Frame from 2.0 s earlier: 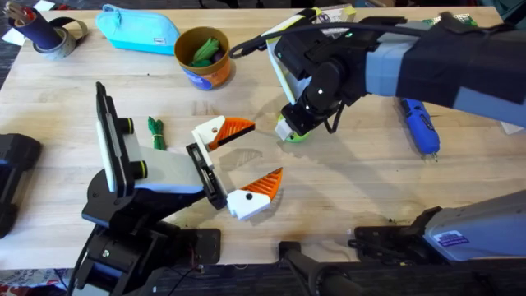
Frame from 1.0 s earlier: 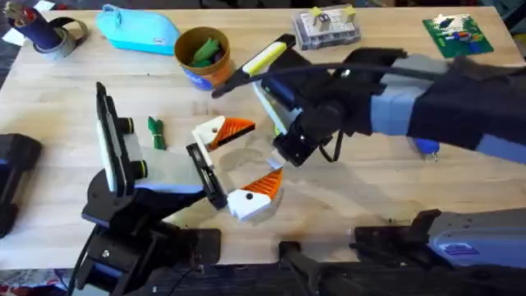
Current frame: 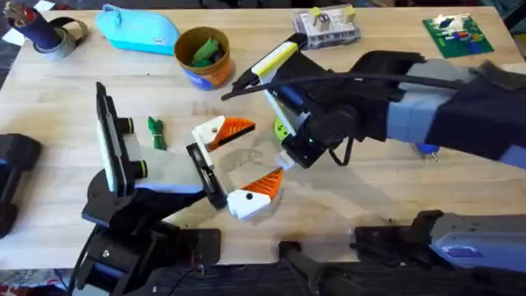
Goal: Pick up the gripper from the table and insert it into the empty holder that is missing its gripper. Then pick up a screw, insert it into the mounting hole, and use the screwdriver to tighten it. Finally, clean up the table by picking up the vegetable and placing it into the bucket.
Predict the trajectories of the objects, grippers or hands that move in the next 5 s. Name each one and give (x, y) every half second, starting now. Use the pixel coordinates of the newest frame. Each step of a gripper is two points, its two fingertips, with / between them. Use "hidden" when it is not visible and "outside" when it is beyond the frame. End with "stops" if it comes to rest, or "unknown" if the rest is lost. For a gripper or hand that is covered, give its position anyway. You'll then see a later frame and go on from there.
robot's right gripper: (289, 157)/(303, 145) (292, 142)/(306, 131) (293, 140)/(304, 130) (295, 140)/(300, 135) (295, 137)/(298, 135) (294, 138)/(296, 136) (294, 139)/(297, 136) (296, 138)/(296, 138) (298, 132)/(298, 132) (296, 90)/(296, 90) (253, 104)/(253, 104)

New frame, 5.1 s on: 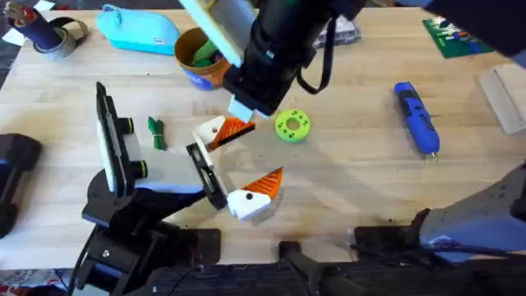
robot's right gripper: (248, 111)/(248, 111) (227, 121)/(227, 121) (223, 128)/(223, 128) (222, 129)/(222, 129) (221, 131)/(221, 131) (218, 128)/(218, 128) (212, 124)/(212, 124) (213, 124)/(213, 124) (212, 127)/(212, 127) (206, 142)/(224, 110) (218, 127)/(245, 91)

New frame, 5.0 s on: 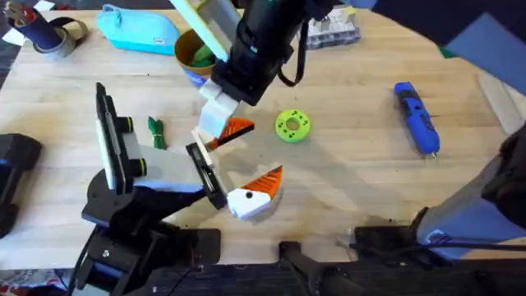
robot's right gripper: (218, 127)/(245, 91) (206, 138)/(230, 102) (212, 127)/(222, 113) (211, 127)/(221, 112) (212, 130)/(222, 115) (213, 127)/(218, 120) (214, 124)/(214, 124) (211, 129)/(211, 129) (207, 131)/(207, 131) (208, 131)/(208, 131) (206, 125)/(206, 125)

